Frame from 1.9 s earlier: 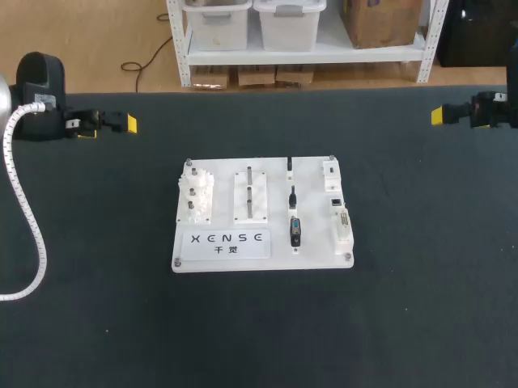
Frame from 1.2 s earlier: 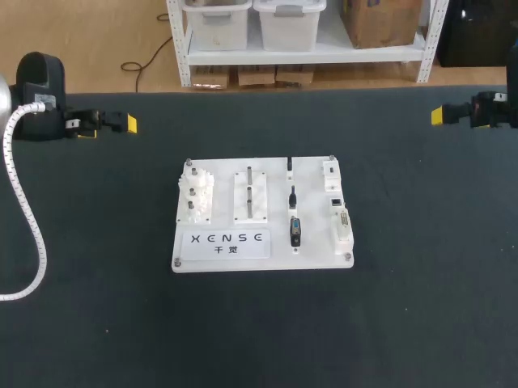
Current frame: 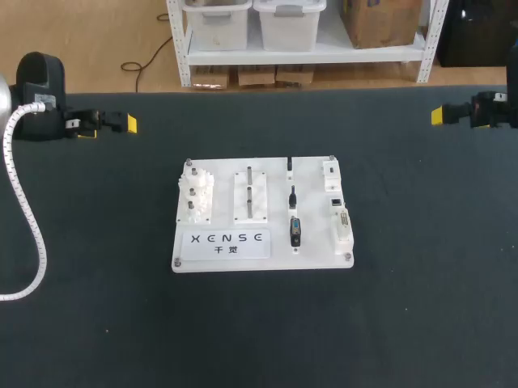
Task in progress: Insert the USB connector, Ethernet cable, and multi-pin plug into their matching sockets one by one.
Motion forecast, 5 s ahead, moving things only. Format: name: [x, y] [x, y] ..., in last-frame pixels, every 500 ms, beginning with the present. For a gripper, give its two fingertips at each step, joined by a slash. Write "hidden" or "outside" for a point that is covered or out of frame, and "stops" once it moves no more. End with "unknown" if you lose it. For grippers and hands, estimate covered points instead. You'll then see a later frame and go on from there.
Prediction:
robot's right gripper: [435, 120]/[472, 122] [435, 120]/[472, 122] [435, 120]/[472, 122] [435, 120]/[472, 122] [428, 119]/[465, 119] [335, 122]/[375, 118] [283, 146]/[325, 142] [265, 162]/[309, 157] [266, 161]/[310, 160] [271, 170]/[314, 170] [267, 166]/[310, 166]

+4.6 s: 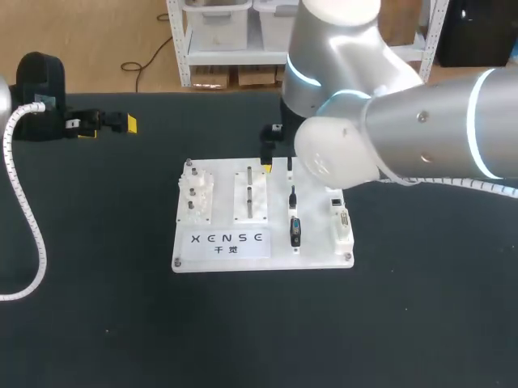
robot's right gripper: [272, 171]/[316, 171] [266, 166]/[310, 164] [264, 164]/[307, 162] [263, 167]/[307, 165] [270, 170]/[311, 169] [282, 170]/[300, 170] [285, 169]/[298, 168] [285, 167]/[294, 167] stops

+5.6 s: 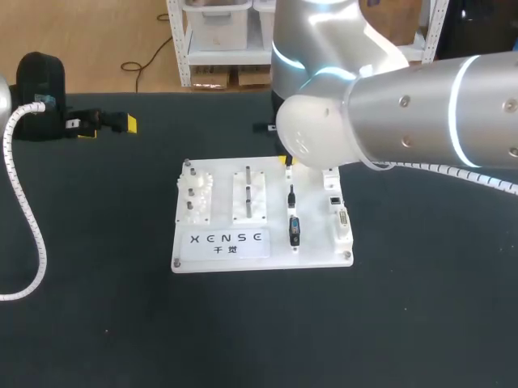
black USB connector: [289, 160] [287, 155] [292, 150] [312, 149] [329, 154] [335, 158] [338, 162] [333, 160] stops
robot's right gripper: [287, 162]/[291, 162] [286, 158]/[290, 158] [288, 150]/[292, 150] [311, 151]/[316, 150] [326, 157]/[331, 157] [333, 160]/[337, 160] stops

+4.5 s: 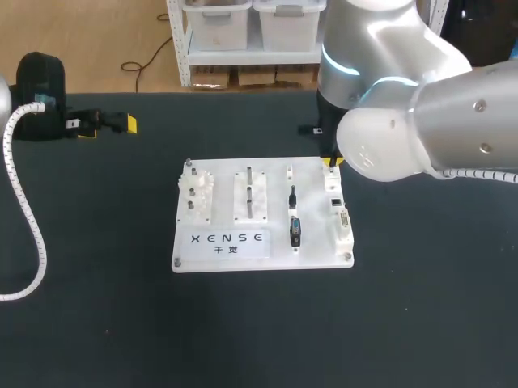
robot's right gripper: [331, 163]/[336, 163] [333, 163]/[337, 162] [332, 163]/[336, 163] [332, 166]/[336, 166] [332, 168]/[337, 168] [328, 167]/[339, 167] [309, 159]/[350, 158] [296, 152]/[342, 151] [280, 170]/[327, 167] [271, 191]/[318, 187] [265, 199]/[312, 195]

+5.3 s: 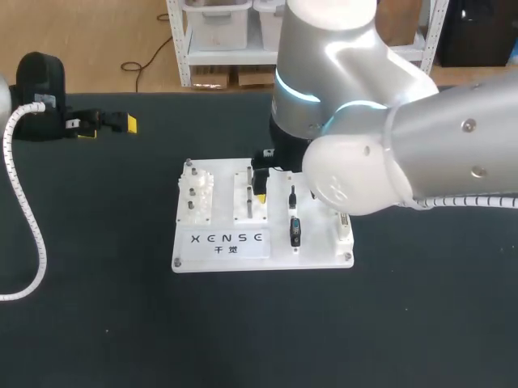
black Ethernet plug: [292, 198] [292, 198] [292, 198] [292, 198] [292, 198] [292, 198] [293, 198] [295, 198] [295, 194] [302, 189] [318, 189]
robot's right gripper: [266, 200]/[313, 196] [267, 200]/[314, 196] [269, 202]/[316, 197] [276, 204]/[313, 200] [289, 206]/[313, 205] [288, 204]/[312, 203] [289, 201]/[308, 200] [293, 201]/[301, 201] [293, 197]/[300, 197] [295, 190]/[303, 189] [325, 187]/[333, 187]

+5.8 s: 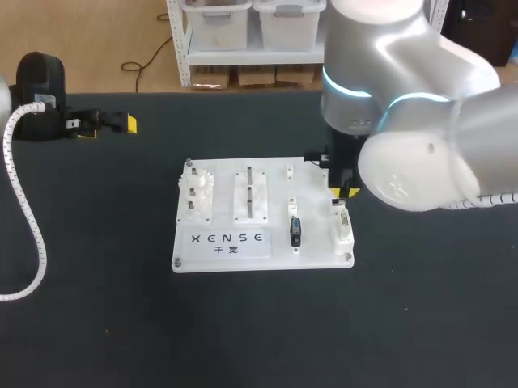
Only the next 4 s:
robot's right gripper: [342, 194]/[350, 195] [337, 194]/[345, 194] [335, 191]/[343, 191] [336, 193]/[344, 193] [338, 195]/[346, 195] [339, 197]/[346, 198] [338, 199]/[346, 199] [337, 199]/[347, 199] [319, 192]/[364, 191]

